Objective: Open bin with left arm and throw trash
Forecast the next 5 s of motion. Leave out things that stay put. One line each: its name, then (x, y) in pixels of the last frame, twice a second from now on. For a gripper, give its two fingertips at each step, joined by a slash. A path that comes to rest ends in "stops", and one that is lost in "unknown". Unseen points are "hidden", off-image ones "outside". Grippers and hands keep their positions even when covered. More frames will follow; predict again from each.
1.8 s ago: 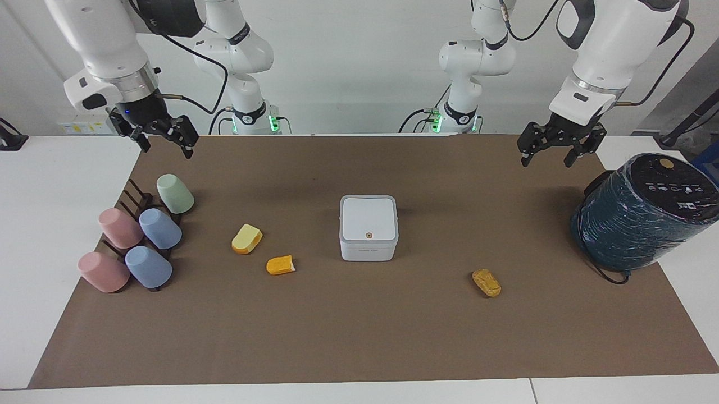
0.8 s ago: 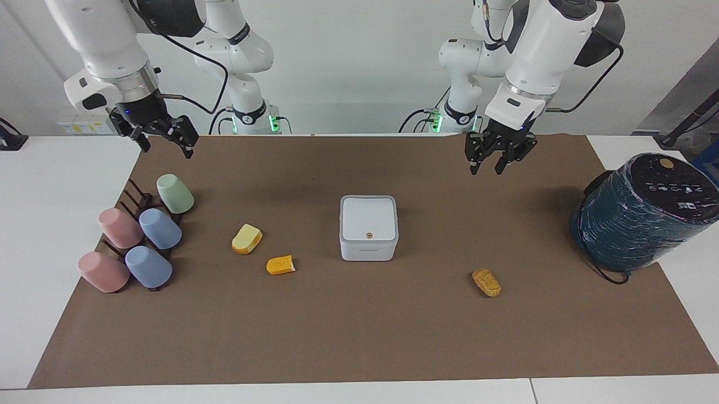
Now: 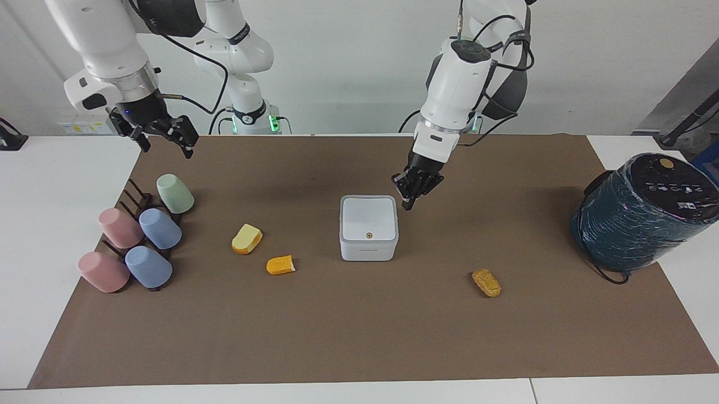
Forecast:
robot's left gripper: (408, 207)/(408, 207) (393, 227)/(393, 227) (373, 233)/(373, 233) (370, 232)/(371, 232) (369, 231)/(370, 231) (392, 222)/(394, 221) (412, 223)/(439, 215) (464, 237)/(498, 232) (478, 266)/(512, 263) (481, 292)/(514, 288) (478, 291)/(506, 288)
robot's right gripper: (148, 149)/(188, 155) (148, 149)/(188, 155) (148, 149)/(188, 155) (148, 149)/(188, 155) (148, 149)/(188, 155) (148, 149)/(188, 155) (163, 179)/(202, 183) (210, 225)/(245, 229) (226, 235)/(257, 238) (244, 236)/(260, 238) (252, 236)/(255, 236)

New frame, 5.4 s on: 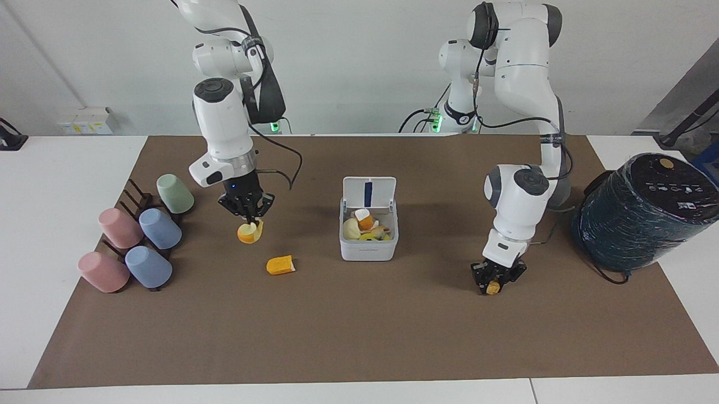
pale yellow bread piece: (249, 230) (294, 220) (341, 211) (363, 208) (383, 230) stops
golden brown nugget: (490, 284) (486, 278) (466, 259) (447, 240) (433, 235) (409, 231) (386, 222) (378, 215) stops
robot's left gripper: (484, 293)/(497, 291) (477, 285)/(491, 283) (460, 268)/(474, 266) (434, 247)/(449, 244) (423, 243)/(438, 240) (401, 240)/(416, 238) (379, 230)/(393, 229) (362, 222)/(384, 221) (367, 225)/(399, 222) (409, 224)/(443, 219) (472, 211)/(510, 209)
robot's right gripper: (252, 226)/(255, 226) (299, 214)/(302, 214) (342, 207)/(344, 206) (355, 200)/(367, 196) (344, 200)/(377, 190) (300, 212)/(334, 205) (256, 232)/(291, 230) (249, 247)/(278, 259) (264, 255)/(283, 277) (270, 248)/(283, 273) (276, 261)/(283, 273)

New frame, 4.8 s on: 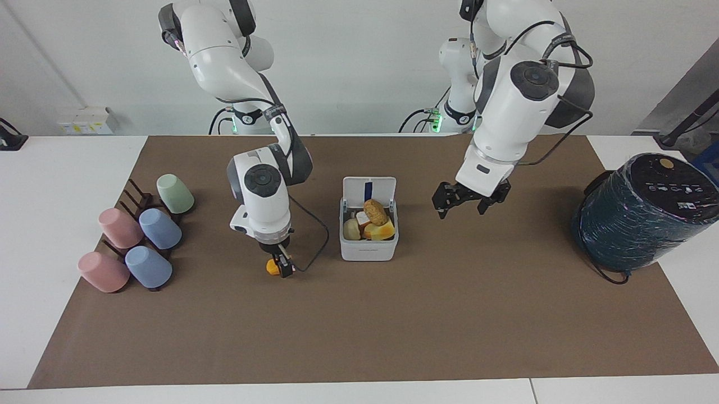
orange food piece: (281, 265) (277, 263) (304, 232) (342, 214) (354, 212) (356, 225) (357, 233) stops
robot's left gripper: (443, 216)/(480, 212) (503, 196)/(543, 197) (509, 165)/(549, 167) (511, 165)/(552, 167) (511, 167)/(553, 169) (512, 168)/(553, 170) stops
robot's right gripper: (273, 253)/(284, 275) (274, 257)/(279, 268) (300, 226)/(308, 235) (338, 209)/(347, 217) (348, 206)/(356, 214) (346, 205)/(358, 216) (342, 201)/(360, 216) (283, 194)/(310, 206) (228, 171)/(261, 180) (219, 172)/(255, 177) (186, 161)/(223, 164)

